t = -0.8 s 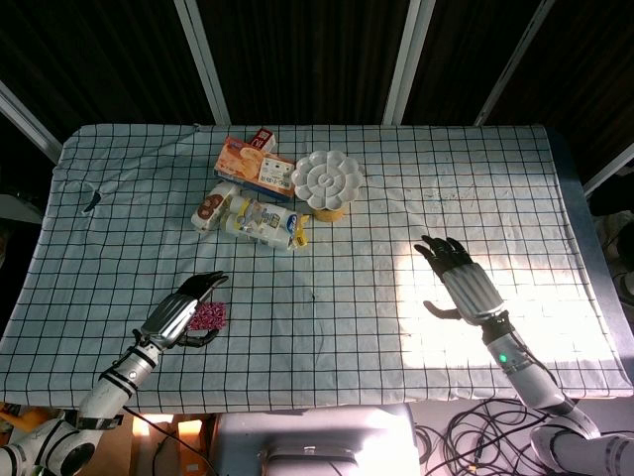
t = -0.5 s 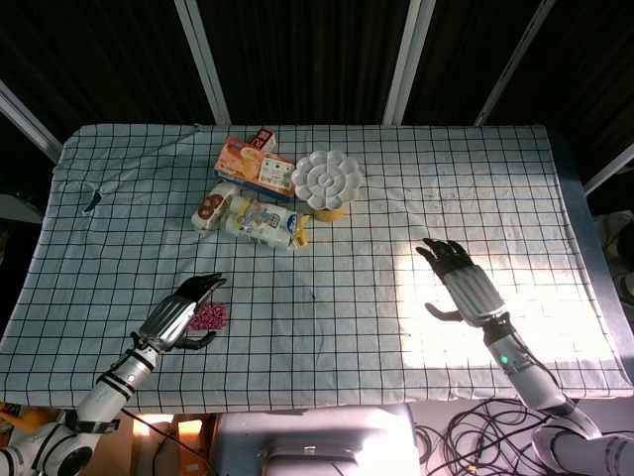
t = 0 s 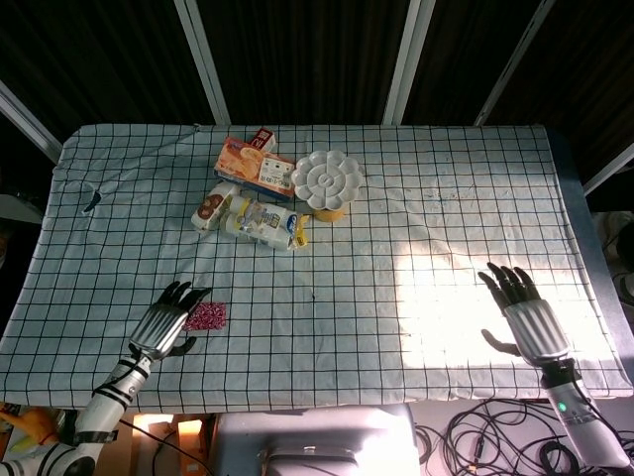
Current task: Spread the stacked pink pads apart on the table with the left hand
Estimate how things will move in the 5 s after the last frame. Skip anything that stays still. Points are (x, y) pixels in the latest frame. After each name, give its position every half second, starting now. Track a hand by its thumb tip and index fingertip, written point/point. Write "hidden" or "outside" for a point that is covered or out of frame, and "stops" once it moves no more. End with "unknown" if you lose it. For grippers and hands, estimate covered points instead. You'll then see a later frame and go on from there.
pink patterned pad: (205, 315) (205, 315) (205, 315) (205, 315) (205, 314) (188, 304) (164, 301) stops
left robot hand: (194, 337)/(211, 290) (193, 332)/(207, 293) (196, 330)/(208, 298) (199, 330)/(210, 299) (199, 328)/(209, 298) (182, 319)/(190, 289) (160, 316)/(165, 286) (171, 319)/(177, 276) (193, 327)/(205, 281) (204, 331)/(217, 288) (203, 330)/(215, 294)
right robot hand: (482, 330)/(478, 273) (485, 338)/(480, 280) (487, 342)/(482, 284) (489, 343)/(485, 285) (490, 343)/(485, 285) (488, 345)/(484, 287) stops

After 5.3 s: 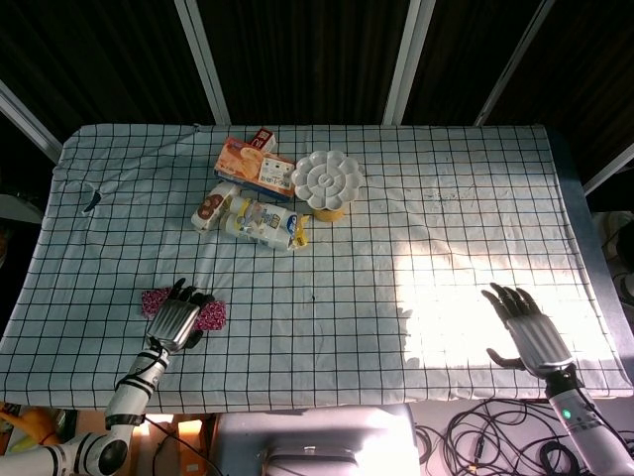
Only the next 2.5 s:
pink patterned pad: (205, 315) (204, 311) (175, 315) (133, 324) (158, 339) (158, 339)
left robot hand: (202, 330)/(213, 298) (200, 326)/(204, 307) (172, 331)/(173, 312) (133, 340)/(131, 321) (154, 358)/(157, 311) (141, 361)/(141, 307)

